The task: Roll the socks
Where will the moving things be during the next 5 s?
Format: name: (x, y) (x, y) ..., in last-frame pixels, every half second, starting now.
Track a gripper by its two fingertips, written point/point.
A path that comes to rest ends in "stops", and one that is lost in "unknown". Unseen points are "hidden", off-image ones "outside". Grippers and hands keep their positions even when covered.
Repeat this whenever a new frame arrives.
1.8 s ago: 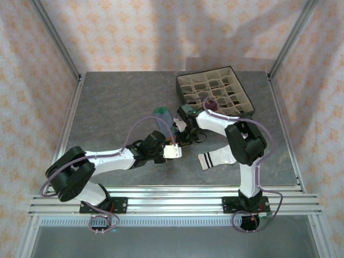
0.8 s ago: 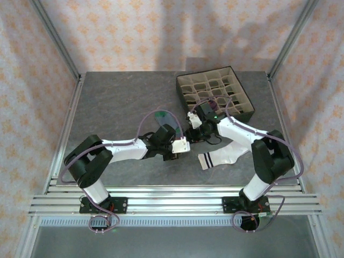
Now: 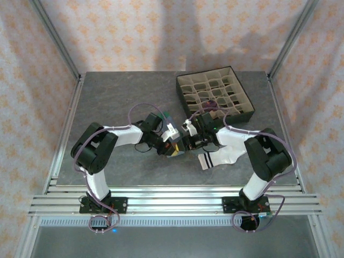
robot's left gripper: (176, 153)/(176, 153) (174, 152)/(174, 152) (168, 146)/(170, 148) (172, 146)/(173, 153) (173, 145)/(173, 151) (176, 147)/(176, 147) (178, 155)/(178, 155) (178, 155)/(178, 155) (178, 153)/(178, 153) (168, 150)/(170, 154) (174, 150)/(175, 157)
robot's right gripper: (177, 148)/(182, 147) (176, 150)/(180, 149) (179, 146)/(179, 146) (179, 145)/(179, 145) (180, 145)/(180, 145) (181, 143)/(186, 143) (186, 143)/(191, 144) (182, 150)/(187, 150) (181, 152)/(185, 151) (183, 150)/(183, 150) (183, 150)/(183, 150)

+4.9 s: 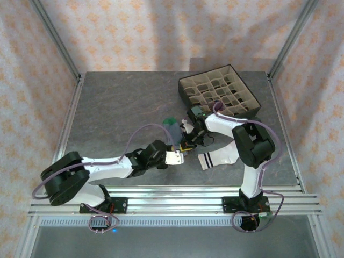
robot's left gripper: (174, 149)/(175, 156) (177, 151)/(177, 155) (179, 153)/(180, 153) (179, 156)/(179, 156) (178, 154)/(178, 154) (176, 150)/(176, 151) (174, 150)/(176, 156) (175, 147)/(176, 154) (178, 145)/(178, 149) (177, 146)/(177, 146) (178, 146)/(178, 146)
robot's right gripper: (183, 150)/(183, 150) (183, 150)/(184, 150) (187, 147)/(193, 148) (183, 147)/(189, 147) (181, 152)/(185, 151) (183, 149)/(184, 149) (183, 147)/(184, 147) (183, 147)/(184, 147) (183, 147)/(187, 147) (186, 141)/(193, 142) (184, 137)/(190, 137)

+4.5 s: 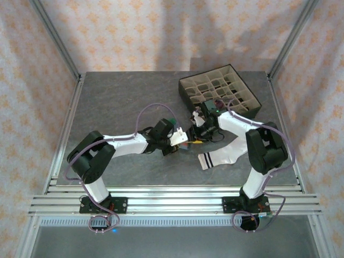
robot's left gripper: (177, 146)/(177, 146) (178, 146)/(178, 146) (176, 145)/(176, 145) (172, 145)/(173, 145) (170, 145)/(172, 150) (171, 146)/(173, 153) (175, 142)/(176, 148) (178, 146)/(178, 146) (177, 146)/(177, 146) (178, 145)/(178, 145) (171, 144)/(173, 149)
robot's right gripper: (186, 141)/(193, 142) (184, 137)/(190, 137) (179, 141)/(185, 140) (179, 141)/(180, 141) (178, 141)/(179, 141) (179, 141)/(179, 141) (179, 141)/(179, 141) (184, 144)/(191, 144) (182, 142)/(188, 142) (182, 141)/(185, 142) (183, 141)/(184, 141)

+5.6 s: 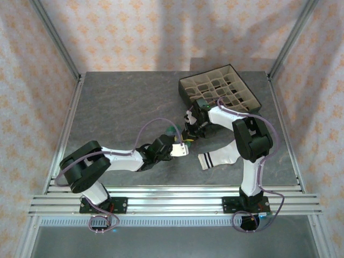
robot's left gripper: (176, 139)/(177, 147) (177, 143)/(177, 143) (175, 142)/(175, 143) (177, 141)/(177, 141) (175, 140)/(176, 140) (174, 139)/(175, 140) (167, 136)/(170, 139) (175, 140)/(177, 148) (176, 139)/(176, 144) (181, 140)/(181, 140) (179, 143)/(179, 143)
robot's right gripper: (183, 141)/(184, 141) (183, 140)/(189, 141) (184, 137)/(191, 137) (182, 134)/(189, 134) (180, 138)/(186, 138) (179, 137)/(184, 138) (178, 138)/(182, 138) (178, 138)/(182, 138) (179, 138)/(183, 139) (184, 138)/(190, 139) (185, 137)/(192, 138)

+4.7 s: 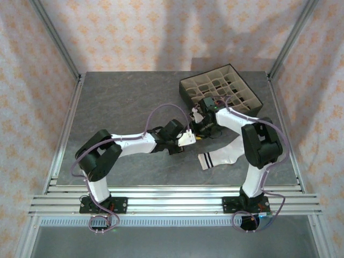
robot's left gripper: (182, 143)/(182, 143) (177, 141)/(177, 141) (174, 137)/(174, 137) (174, 136)/(174, 136) (170, 135)/(172, 136) (170, 138)/(174, 145) (172, 132)/(177, 140) (179, 136)/(180, 138) stops
robot's right gripper: (185, 137)/(192, 138) (185, 135)/(192, 136) (180, 129)/(186, 129) (175, 129)/(182, 129) (176, 130)/(179, 130) (178, 131)/(180, 131) (179, 133)/(181, 133) (180, 134)/(185, 134) (184, 132)/(190, 132) (191, 133)/(198, 128) (182, 139)/(185, 129)

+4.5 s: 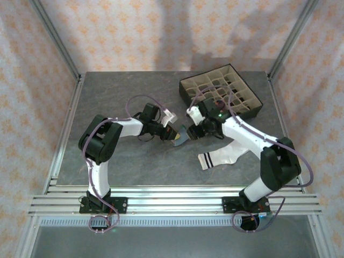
blue sock with green toe: (180, 137) (178, 137) (176, 137) (175, 137) (174, 137) (173, 137) (173, 137) stops
robot's left gripper: (178, 136)/(178, 136) (178, 136)/(178, 136) (175, 136)/(175, 136) (173, 136)/(173, 136) (172, 135)/(172, 135) (171, 136)/(172, 136) (171, 136)/(171, 136) (171, 137)/(171, 136) (171, 137)/(171, 136) (170, 136)/(170, 136) (168, 136)/(169, 135)
robot's right gripper: (190, 133)/(198, 128) (182, 139)/(185, 129) (181, 142)/(182, 131) (179, 140)/(179, 129) (179, 139)/(179, 127) (178, 139)/(178, 127) (180, 136)/(181, 122) (180, 138)/(179, 125) (178, 140)/(175, 127) (176, 142)/(174, 129) (175, 137)/(174, 136)

